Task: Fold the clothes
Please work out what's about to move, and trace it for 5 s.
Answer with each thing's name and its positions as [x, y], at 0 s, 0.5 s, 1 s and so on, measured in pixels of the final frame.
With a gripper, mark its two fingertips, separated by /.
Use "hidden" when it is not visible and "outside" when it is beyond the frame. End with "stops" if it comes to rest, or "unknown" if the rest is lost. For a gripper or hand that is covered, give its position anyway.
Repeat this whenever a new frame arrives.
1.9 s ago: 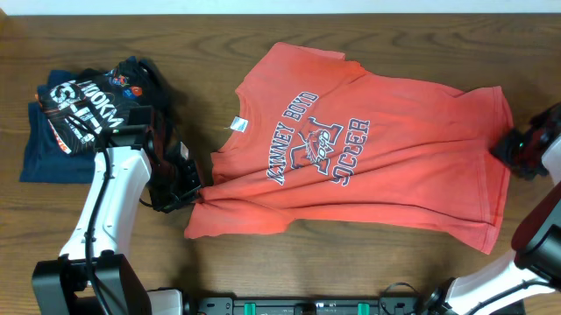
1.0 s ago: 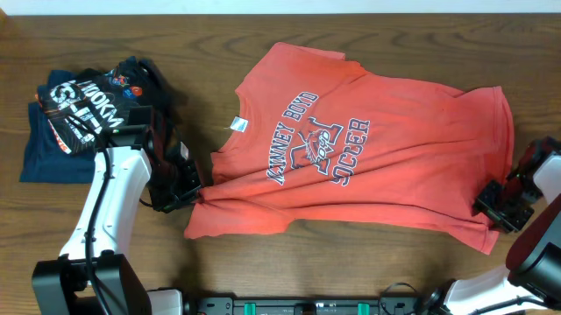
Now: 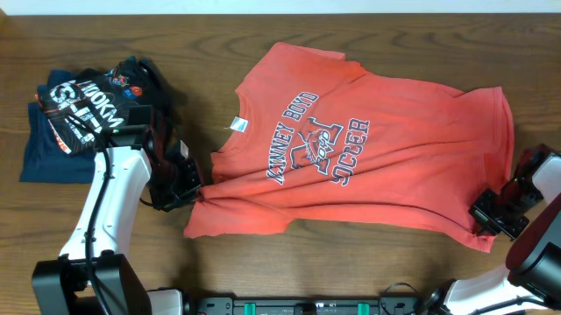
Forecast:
red soccer T-shirt: [356, 152] [360, 149] [360, 142] [345, 122] [319, 105] [312, 68] [306, 31] [318, 41] [355, 121] [360, 143] [358, 154]
robot's left gripper: [203, 196]/[204, 196] [203, 196]/[204, 196] [200, 181]/[201, 181] [187, 107]/[188, 107] [149, 70]/[150, 70] [186, 9]/[187, 8] outside [206, 66]/[207, 66] [228, 173]/[229, 172] [222, 216]/[223, 216] [219, 207]/[220, 207]
robot's right gripper: [476, 233]/[476, 233] [479, 231]/[479, 231] [494, 216]/[494, 216] outside outside [543, 50]/[543, 50] outside outside [516, 192]/[516, 192] [520, 226]/[520, 226] [529, 227]/[529, 227]

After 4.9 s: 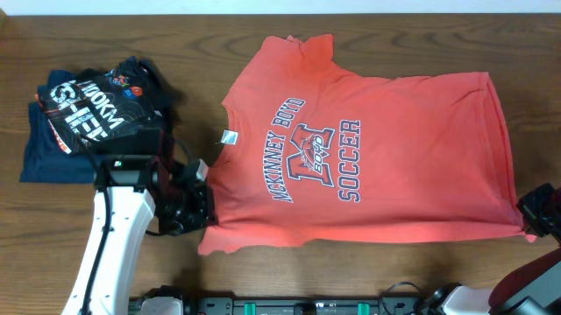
red soccer T-shirt: [358, 156] [359, 148] [361, 140] stops
robot's left gripper: [219, 220]/[220, 219] [221, 166]/[222, 166] [223, 147]/[224, 146] [224, 137]/[225, 137] [221, 144]/[241, 138] [270, 168]/[290, 174] [284, 177]/[301, 186] [291, 181]/[292, 181] [294, 170]/[295, 171] [296, 148]/[296, 148] [293, 135]/[293, 136]
robot's right gripper: [529, 231]/[529, 231] [531, 192]/[531, 192] [514, 180]/[514, 180] [501, 173]/[501, 173] stops

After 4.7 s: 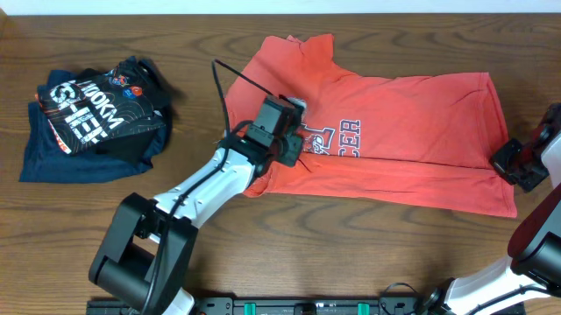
red soccer T-shirt: [361, 138] [361, 138] [361, 138] [361, 138] [361, 138] [361, 138] [361, 138] [364, 135] [362, 135] [361, 144] [362, 154]
robot's left gripper: [293, 134]/[294, 135] [282, 153]/[291, 158] [280, 158]/[286, 161] [292, 132]/[293, 132] [288, 121]/[301, 127] [282, 122]/[285, 124] [243, 144]/[245, 144] [231, 147]/[232, 147] [234, 156]/[235, 156] [233, 180]/[234, 180] [225, 212]/[226, 212]
robot's right gripper: [500, 173]/[500, 173] [500, 172]/[501, 173] [499, 172]/[501, 173] [499, 173]/[500, 174] [499, 173]/[500, 174] [499, 173]/[500, 174] [501, 170]/[502, 170] [500, 160]/[510, 169] [490, 177]/[499, 185] [483, 189]/[491, 196] [488, 217]/[493, 223]

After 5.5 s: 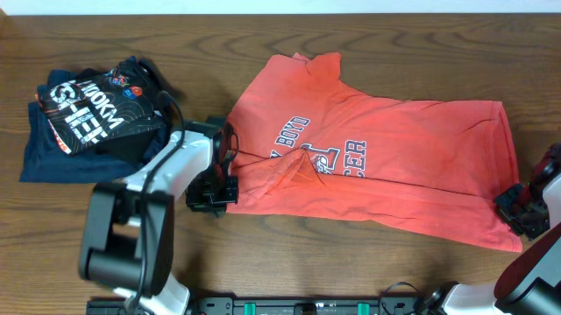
red soccer T-shirt: [365, 165] [364, 165] [363, 165] [357, 169] [349, 174] stops
robot's left gripper: [224, 212]/[225, 212] [234, 160]/[235, 160] [240, 183]/[241, 183] [233, 202]/[233, 201] [220, 235]/[220, 234] [204, 164]/[224, 158] [207, 83]/[229, 81] [217, 63]/[237, 63] [232, 77]/[245, 77] [242, 81]/[243, 81] [244, 68]/[244, 68]
robot's right gripper: [506, 222]/[512, 228] [491, 182]/[502, 192] [485, 178]/[496, 189] [485, 178]/[496, 189] [485, 178]/[496, 189] [485, 173]/[497, 185] [464, 169]/[480, 181] [462, 172]/[478, 184] [462, 173]/[477, 185] [464, 172]/[478, 183] [465, 108]/[491, 119]

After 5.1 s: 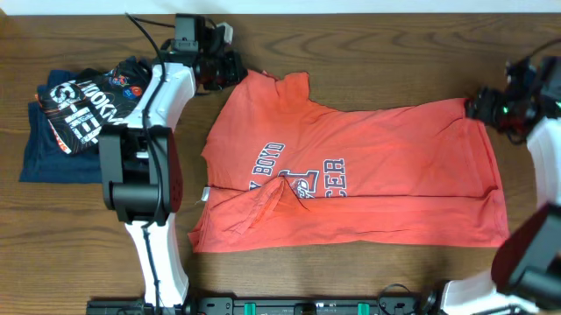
red soccer T-shirt: [345, 176] [345, 176] [345, 176] [345, 176] [345, 176] [346, 176] [347, 177] [347, 181] [349, 191] [351, 198] [353, 202]
robot's left gripper: [244, 66]/[245, 65] [245, 69]/[245, 68] [244, 71]/[245, 71] [244, 72]/[245, 72] [244, 72]/[245, 72] [244, 74]/[244, 73] [238, 80]/[239, 80] [234, 94]/[235, 94] [217, 120]/[217, 120] [213, 150]/[214, 149] [216, 179]/[216, 179]
robot's right gripper: [465, 100]/[492, 110] [454, 105]/[474, 112] [457, 98]/[472, 104] [458, 97]/[462, 99] [461, 101]/[466, 103] [465, 106]/[465, 106] [498, 113]/[498, 113] [496, 133]/[496, 133] [509, 160]/[509, 160] [513, 180]/[513, 180] [512, 193]/[512, 193]

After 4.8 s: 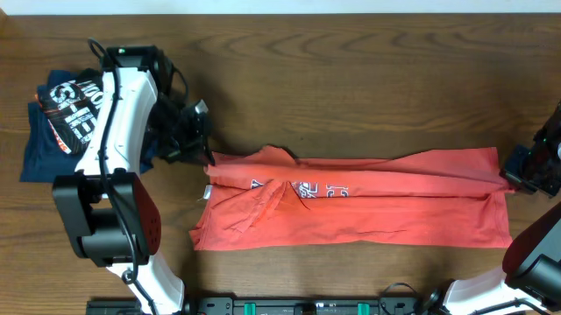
robot's left gripper: [214, 164]/[215, 163] [217, 199]/[218, 199] [216, 208]/[217, 208] [213, 217]/[221, 214] [216, 201]/[226, 197] [249, 171]/[258, 170] [269, 167]/[279, 167] [277, 180]/[287, 181] [271, 194]/[280, 195] stops
robot's right gripper: [513, 188]/[513, 188] [514, 200]/[514, 200] [516, 218]/[516, 218] [510, 224]/[510, 224] [509, 223]/[510, 224] [510, 223]/[511, 224] [510, 223]/[511, 223] [513, 225]/[513, 225] [512, 220]/[520, 225] [499, 196]/[513, 206] [488, 203]/[502, 213]

